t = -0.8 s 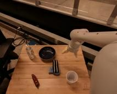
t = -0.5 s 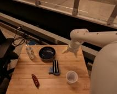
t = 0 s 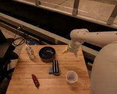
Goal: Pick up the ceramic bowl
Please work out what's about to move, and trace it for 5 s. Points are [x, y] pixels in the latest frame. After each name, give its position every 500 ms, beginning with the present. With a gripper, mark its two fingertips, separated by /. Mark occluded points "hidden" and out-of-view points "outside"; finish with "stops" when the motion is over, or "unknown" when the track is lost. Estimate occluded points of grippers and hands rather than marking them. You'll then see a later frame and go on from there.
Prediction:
robot's right gripper: [64, 54]/[76, 57] [64, 54]/[76, 57] [64, 54]/[76, 57] [61, 54]/[73, 56] [59, 52]/[71, 54] [57, 51]/[69, 53] [55, 50]/[67, 51] [53, 49]/[65, 50] [52, 49]/[64, 50] [51, 49]/[63, 50] [51, 50]/[62, 51]

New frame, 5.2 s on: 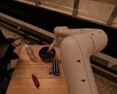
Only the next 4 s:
dark ceramic bowl: [47, 54] [47, 54] [47, 54] [47, 54] [47, 54] [46, 53] [46, 53] [45, 53] [45, 52]
robot's right gripper: [51, 51]/[61, 51] [50, 52]/[61, 52] [50, 53]/[60, 54] [50, 54]/[59, 55] [51, 55]/[57, 56] [53, 54]/[55, 55] [53, 52]/[55, 52] [52, 50]/[55, 50] [52, 49]/[55, 49]

